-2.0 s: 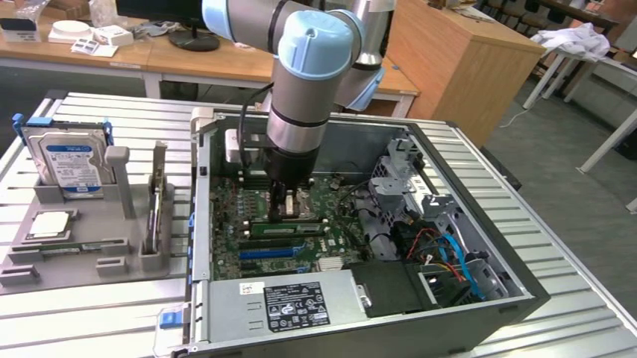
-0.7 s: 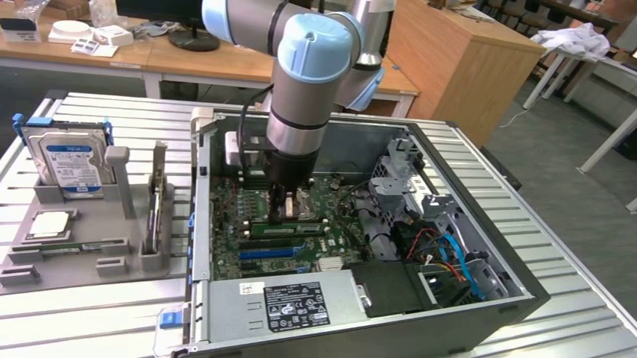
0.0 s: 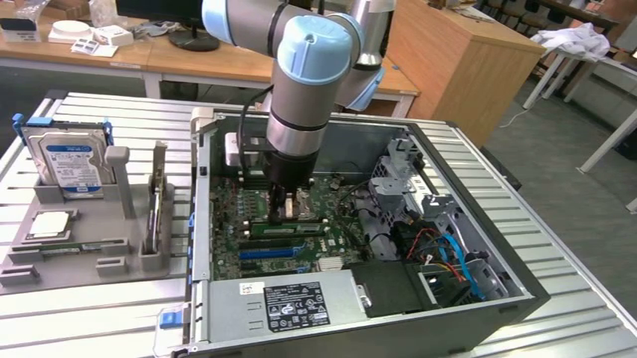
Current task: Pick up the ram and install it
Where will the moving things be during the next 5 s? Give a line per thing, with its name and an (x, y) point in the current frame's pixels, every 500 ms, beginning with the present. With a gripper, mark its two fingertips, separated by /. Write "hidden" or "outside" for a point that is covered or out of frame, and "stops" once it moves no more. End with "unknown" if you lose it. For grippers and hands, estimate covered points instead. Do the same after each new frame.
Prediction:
gripper: (274, 223)/(274, 224) (274, 224)/(274, 224) (274, 225)/(274, 225) (274, 226)/(274, 226) (273, 226)/(274, 226) (274, 225)/(274, 226) (274, 221)/(275, 222) (276, 215)/(276, 215) (277, 208)/(277, 208) (279, 201)/(279, 201) (280, 194)/(280, 194)

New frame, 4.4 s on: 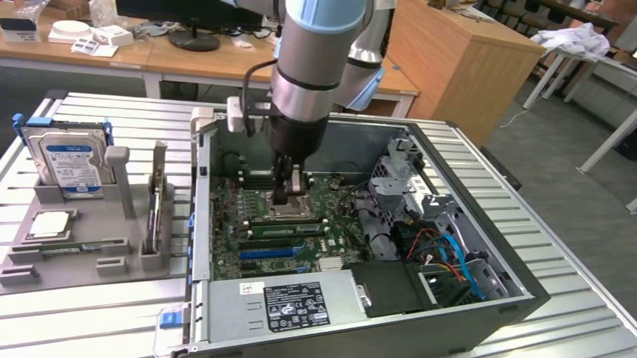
gripper: (278, 202)/(278, 202) (280, 195)/(280, 195) (281, 188)/(281, 188) (283, 182)/(283, 182) (284, 177)/(284, 177) (284, 177)/(284, 177) (288, 177)/(288, 177) (299, 177)/(300, 177) (305, 177)/(305, 177) (309, 177)/(309, 177) (310, 177)/(310, 177)

